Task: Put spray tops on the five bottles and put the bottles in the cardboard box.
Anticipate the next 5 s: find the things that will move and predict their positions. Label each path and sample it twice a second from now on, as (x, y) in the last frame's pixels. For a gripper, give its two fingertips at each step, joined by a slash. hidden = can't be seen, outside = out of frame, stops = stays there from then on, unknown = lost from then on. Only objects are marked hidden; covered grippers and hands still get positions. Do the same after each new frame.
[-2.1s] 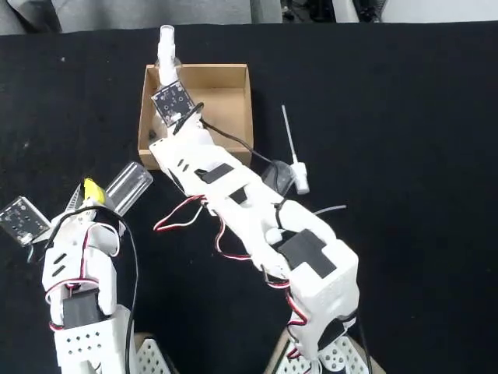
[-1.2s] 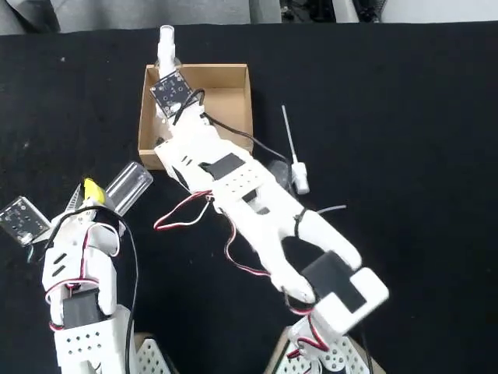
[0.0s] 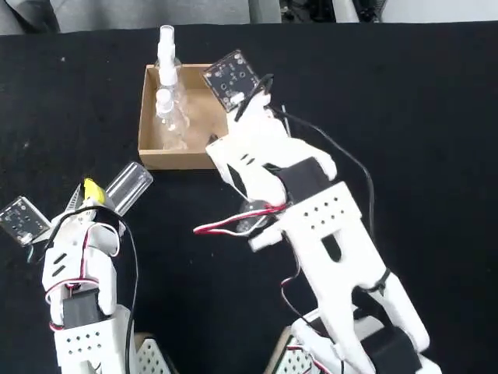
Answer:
clear plastic bottle: (265, 198) (265, 198) (265, 198) (265, 198) (265, 198) (265, 198) (265, 198) (265, 198) (256, 212) (253, 215) (242, 223)
right gripper: (212, 138)/(247, 124) (246, 149)/(272, 133) (260, 155)/(288, 143) (274, 161)/(303, 153) (280, 167)/(309, 153) (294, 163)/(323, 148) (292, 164)/(320, 153) (289, 167)/(315, 154) (289, 176)/(311, 159) (287, 180)/(307, 162) (276, 193)/(297, 171)

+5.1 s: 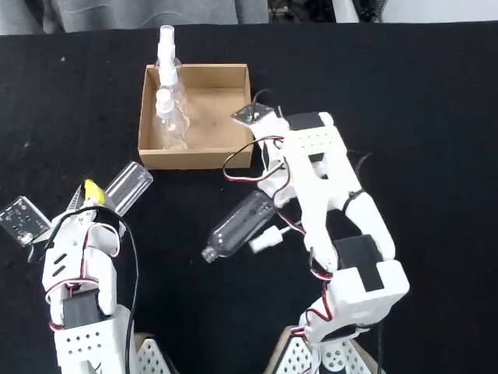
clear plastic bottle: (240, 225) (240, 225) (240, 225) (240, 225) (240, 226) (233, 231) (227, 236) (224, 234) (222, 234) (220, 234) (217, 233)
white spray top with tube: (288, 228) (288, 228) (288, 228) (288, 228) (288, 228) (295, 235) (300, 241) (292, 237) stops
left gripper: (87, 180)/(81, 185) (87, 180)/(81, 185) (87, 180)/(81, 185) (87, 180)/(81, 185) (87, 180)/(81, 185) (87, 180)/(81, 185) (87, 180)/(81, 185) (85, 180)/(78, 186) (72, 182)/(66, 187) (65, 182)/(60, 188) (65, 182)/(60, 188)
right gripper: (274, 196)/(294, 173) (272, 212)/(289, 181) (257, 239)/(263, 201) (242, 253)/(241, 212) (235, 256)/(233, 216) (231, 256)/(230, 217) (225, 254)/(226, 218) (218, 253)/(221, 218) (215, 252)/(216, 218) (213, 252)/(213, 218) (211, 250)/(211, 219)

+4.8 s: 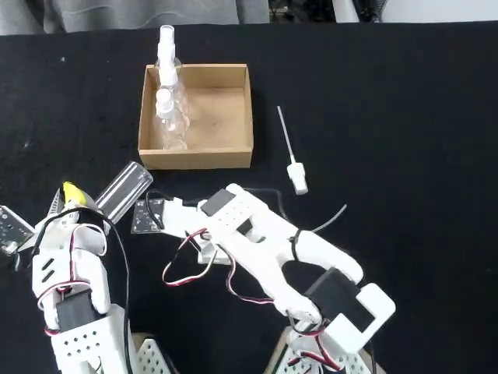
clear plastic bottle: (218, 234) (216, 233) (216, 233) (216, 232) (220, 227) (233, 218) (249, 205) (279, 169) (316, 149) (332, 146) (341, 144)
left gripper: (65, 182)/(60, 188) (65, 182)/(60, 188) (65, 182)/(60, 188) (65, 182)/(60, 188) (65, 182)/(60, 188) (65, 182)/(60, 188) (66, 182)/(61, 187) (72, 181)/(65, 185) (100, 194)/(92, 195) (163, 201)/(155, 200) (212, 220)/(205, 216)
right gripper: (212, 252)/(212, 219) (210, 249)/(211, 219) (210, 249)/(211, 219) (209, 247)/(211, 218) (211, 241)/(217, 212) (223, 231)/(236, 204) (237, 215)/(258, 191) (261, 173)/(293, 159) (296, 148)/(332, 146) (314, 141)/(349, 146) (323, 137)/(358, 145)

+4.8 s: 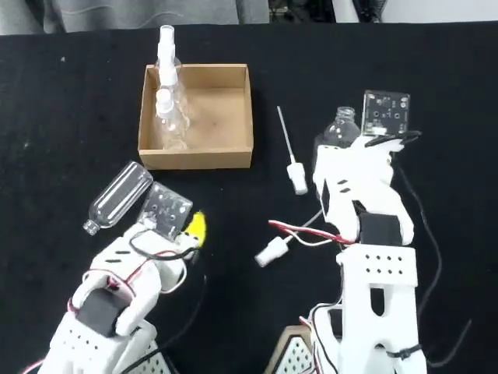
clear plastic bottle: (336, 145) (349, 143) (363, 141) (374, 139) stops
white spray top with tube: (288, 236) (288, 236) (288, 236) (288, 236) (292, 242) (297, 250) (297, 247) (295, 245) hidden hidden hidden
left gripper: (200, 213)/(192, 210) (231, 230)/(223, 225) (255, 241)/(246, 234) (269, 248)/(257, 235) (278, 259)/(264, 238) (277, 264)/(270, 240) (277, 269)/(272, 241) (276, 272)/(271, 243) (273, 273)/(268, 251) (269, 276)/(265, 259) (268, 275)/(261, 260)
right gripper: (317, 139)/(352, 146) (331, 135)/(366, 145) (346, 131)/(380, 144) (356, 128)/(390, 143) stops

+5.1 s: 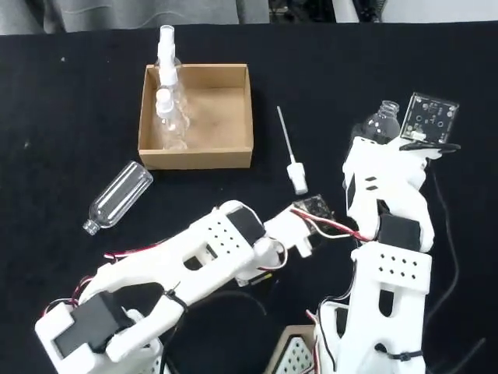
clear plastic bottle: (119, 197) (119, 197) (119, 197) (119, 197) (119, 197) (118, 197) (111, 195) stops
white spray top with tube: hidden hidden (233, 260) (216, 261) (208, 254) (197, 232) (175, 214) (164, 213) (168, 224) stops
left gripper: (268, 275)/(261, 260) (258, 275)/(245, 268) (244, 275)/(228, 274) (227, 273)/(211, 276) (224, 263)/(209, 270) (217, 239)/(205, 249) (198, 219)/(188, 232) (186, 216)/(177, 229) (219, 178)/(173, 231) (227, 176)/(170, 231) (224, 182)/(164, 231)

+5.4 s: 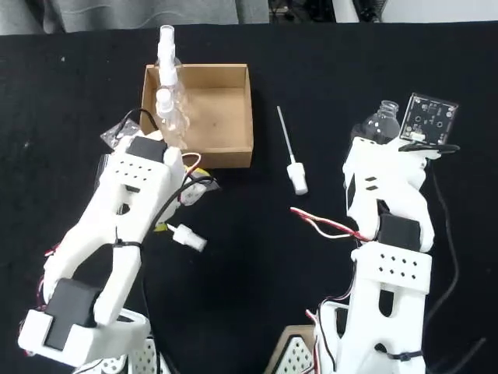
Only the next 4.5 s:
clear plastic bottle: (374, 138) (374, 137) (374, 137) (374, 137) (373, 137) (373, 137) (373, 137) (372, 138) (353, 140) (338, 142)
white spray top with tube: (169, 227) (169, 227) (169, 227) (169, 227) (168, 227) (163, 230) (153, 236) (153, 239) (155, 233) (155, 229)
left gripper: (219, 186)/(158, 230) (211, 212)/(160, 228) (204, 237)/(161, 227) (188, 250)/(164, 221) (188, 260)/(170, 218) (191, 263)/(175, 222) (191, 251)/(182, 229) (193, 244)/(186, 228) (191, 232)/(183, 217) (190, 224)/(181, 210)
right gripper: (356, 127)/(391, 143) (356, 126)/(391, 142) (356, 126)/(391, 142) (356, 126)/(390, 142) (356, 126)/(389, 142) (356, 126)/(389, 143) (356, 126)/(389, 143) (355, 127)/(388, 143) (335, 132)/(370, 143) (320, 136)/(356, 143)

